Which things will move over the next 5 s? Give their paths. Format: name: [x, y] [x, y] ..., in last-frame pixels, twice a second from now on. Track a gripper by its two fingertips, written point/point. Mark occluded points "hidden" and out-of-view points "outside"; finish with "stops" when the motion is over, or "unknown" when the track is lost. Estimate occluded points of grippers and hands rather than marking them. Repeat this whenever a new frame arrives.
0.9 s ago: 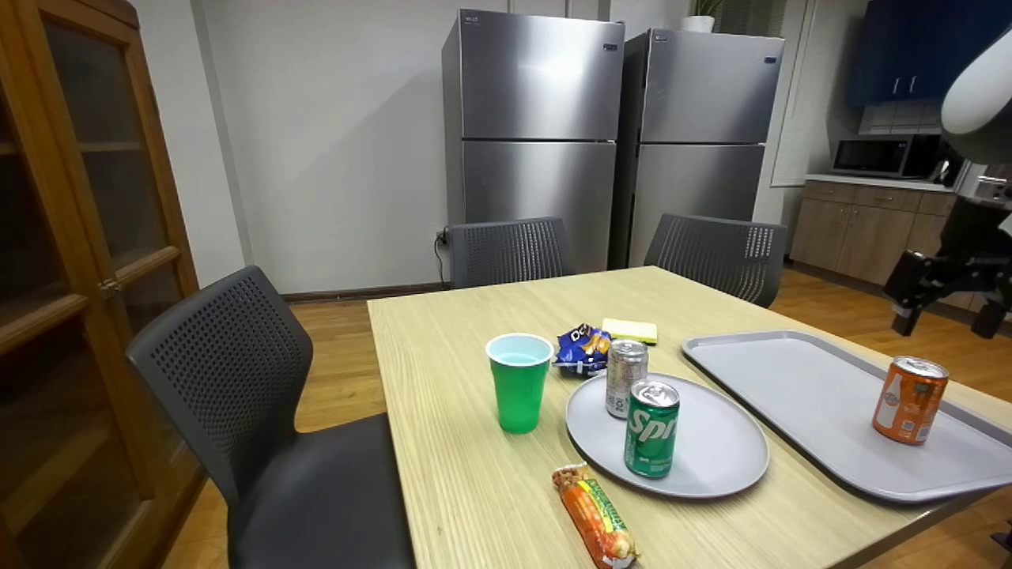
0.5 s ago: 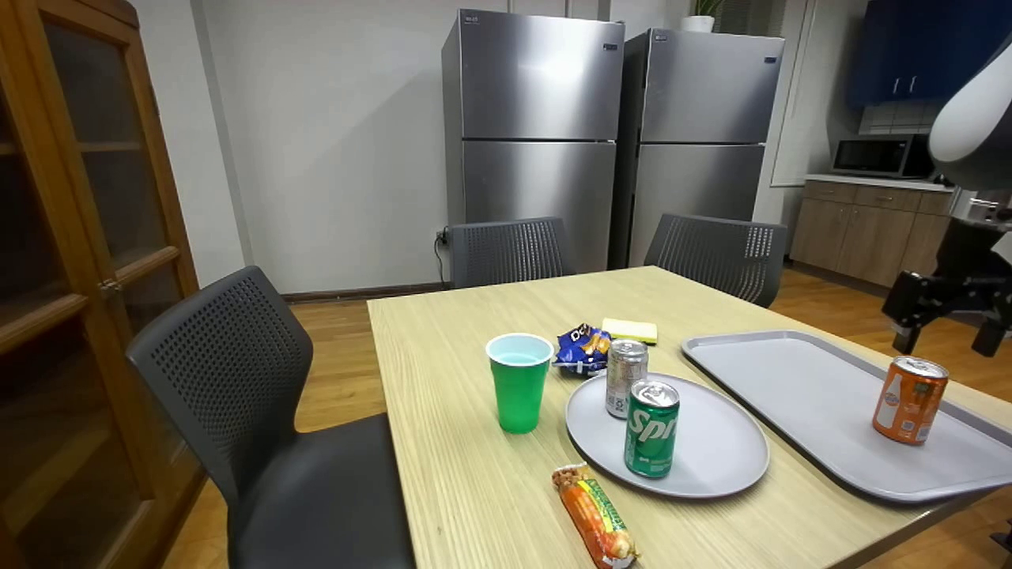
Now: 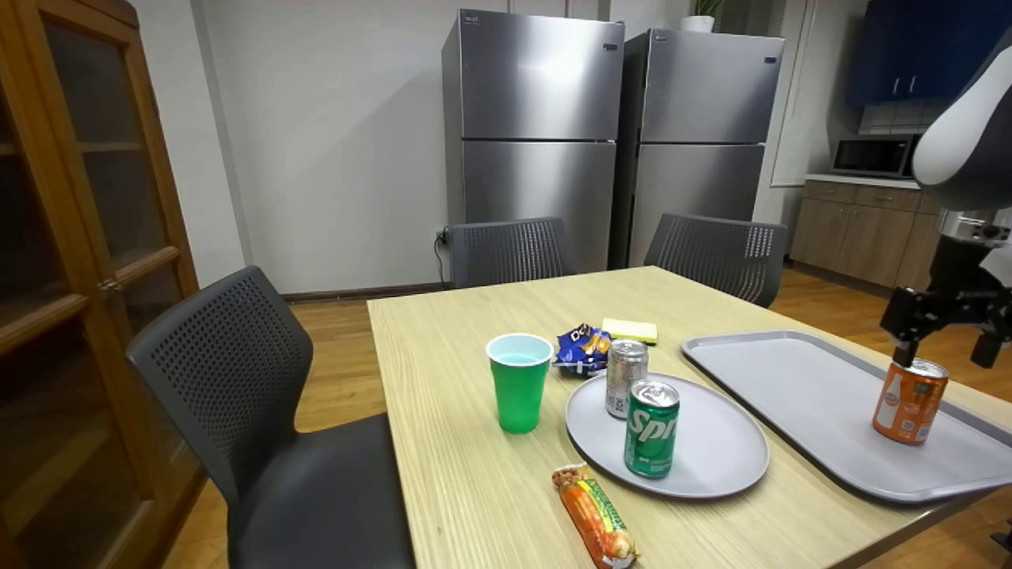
orange soda can: [909, 400] [909, 400] [910, 401] [910, 401] [898, 391] [873, 371] [822, 351] [781, 353] [756, 362] [738, 378] [727, 387]
gripper: [976, 362]/[907, 364] [968, 370]/[901, 374] [954, 376]/[890, 381] [945, 383]/[893, 388] [935, 384]/[893, 388] [898, 356]/[862, 362] [845, 335]/[815, 341] [798, 334]/[777, 345] [770, 342]/[757, 357] [748, 357]/[741, 375] [735, 365]/[732, 385]

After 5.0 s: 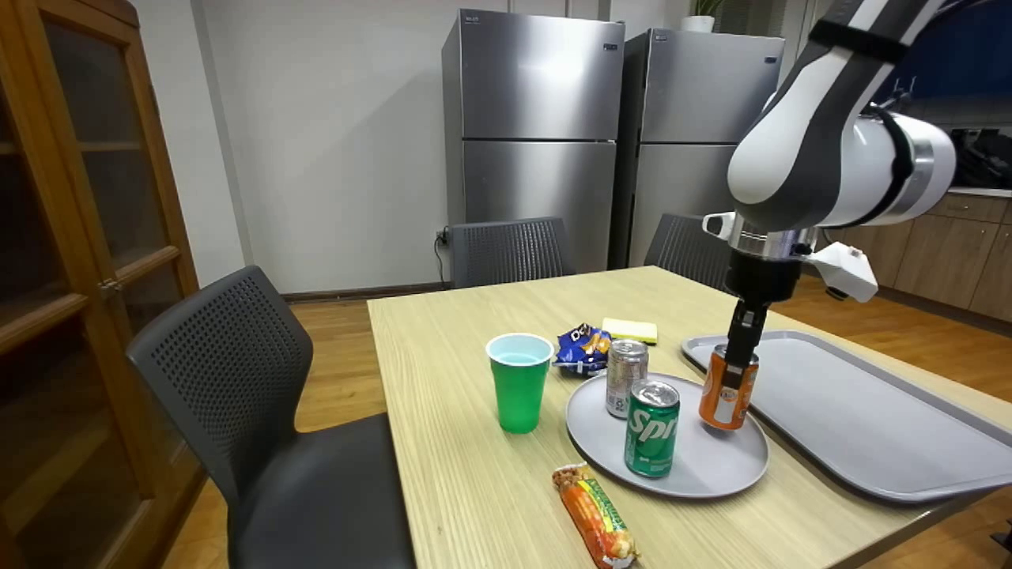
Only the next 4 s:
gripper: [735, 365]/[732, 385] [726, 368]/[724, 389] [724, 357]/[721, 387] [721, 349]/[717, 379] [735, 320]/[726, 347] [779, 300]/[757, 319] [811, 291]/[780, 306] [823, 289]/[788, 302] [823, 289]/[788, 303]

